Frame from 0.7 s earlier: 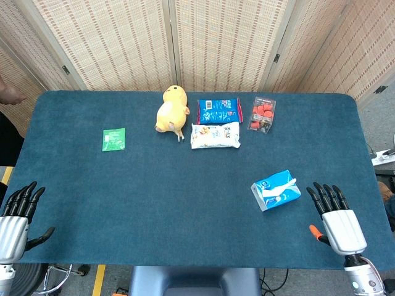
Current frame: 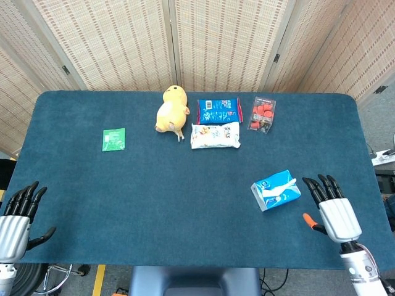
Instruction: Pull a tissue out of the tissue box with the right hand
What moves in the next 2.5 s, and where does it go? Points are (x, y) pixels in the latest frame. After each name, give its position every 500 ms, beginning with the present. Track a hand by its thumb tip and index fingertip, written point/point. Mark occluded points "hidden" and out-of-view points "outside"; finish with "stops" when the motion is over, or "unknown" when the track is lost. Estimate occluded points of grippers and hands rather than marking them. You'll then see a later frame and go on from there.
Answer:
white tissue: (278, 189) (278, 189) (278, 189) (278, 190) (279, 217) (285, 224)
right robot hand: (304, 215)/(303, 178) (290, 199)/(288, 178) (285, 192)/(284, 182) (289, 190)/(288, 181) (296, 221)/(295, 212) (300, 233)/(294, 204)
human hand: outside outside outside (14, 105)/(11, 115) (7, 120)/(5, 130) outside

